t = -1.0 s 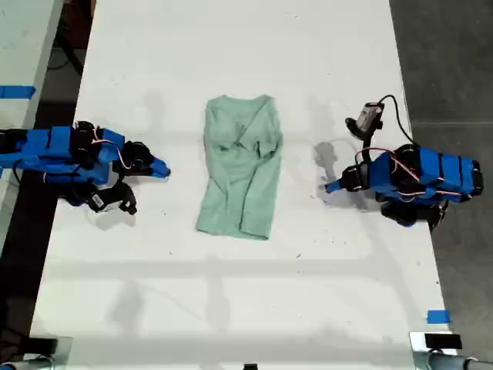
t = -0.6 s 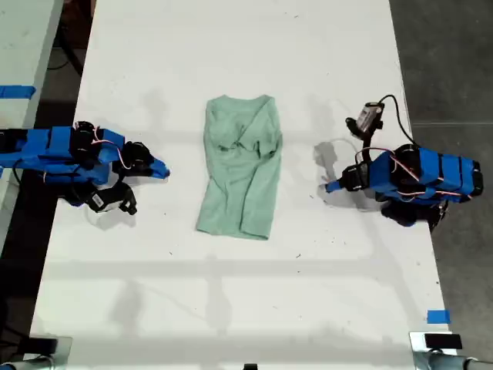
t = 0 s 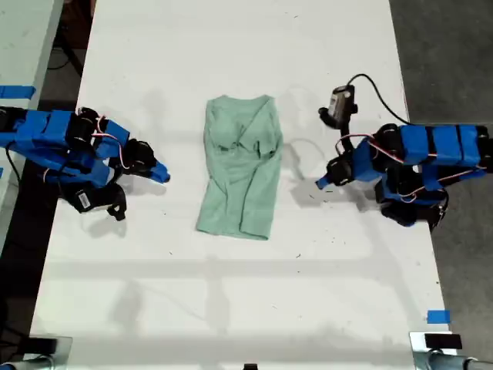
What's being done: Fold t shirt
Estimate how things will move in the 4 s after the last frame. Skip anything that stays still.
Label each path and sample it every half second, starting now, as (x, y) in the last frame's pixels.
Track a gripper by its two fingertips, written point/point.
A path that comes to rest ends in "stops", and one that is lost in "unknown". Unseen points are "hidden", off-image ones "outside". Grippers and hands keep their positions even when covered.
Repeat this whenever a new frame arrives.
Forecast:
green t-shirt: (241, 166) (241, 166) (241, 166) (241, 165) (233, 168) (231, 164) (230, 159) stops
robot's left gripper: (171, 178)/(171, 178) (198, 216)/(182, 208) (197, 212)/(180, 205) (212, 218)/(211, 218) (227, 240)/(227, 240) (238, 145)/(237, 145) (194, 105)/(181, 113) (167, 134)/(161, 140) (172, 166)/(171, 167)
robot's right gripper: (324, 181)/(322, 182) (283, 213)/(265, 226) (274, 217)/(255, 228) (264, 220)/(263, 221) (264, 213)/(263, 214) (255, 145)/(254, 146) (288, 95)/(279, 93) (336, 140)/(331, 138) (332, 170)/(331, 170)

